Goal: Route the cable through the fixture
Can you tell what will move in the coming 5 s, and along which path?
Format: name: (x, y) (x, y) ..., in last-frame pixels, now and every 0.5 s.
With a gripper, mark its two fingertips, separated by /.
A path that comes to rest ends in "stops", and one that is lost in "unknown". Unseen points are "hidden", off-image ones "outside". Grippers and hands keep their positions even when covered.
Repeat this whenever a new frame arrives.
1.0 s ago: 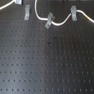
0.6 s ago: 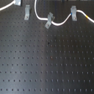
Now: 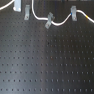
white cable: (44, 19) (44, 19) (43, 16) (44, 17) (44, 18) (44, 19) (45, 19) (46, 19) (46, 18) (47, 16) (47, 15)
robot gripper: outside outside outside outside (26, 3)/(25, 2) (28, 2)/(27, 0) (29, 3)/(29, 1) (28, 6)/(28, 4) (26, 10)/(26, 8) (23, 13)/(23, 11) (22, 15)/(21, 12)

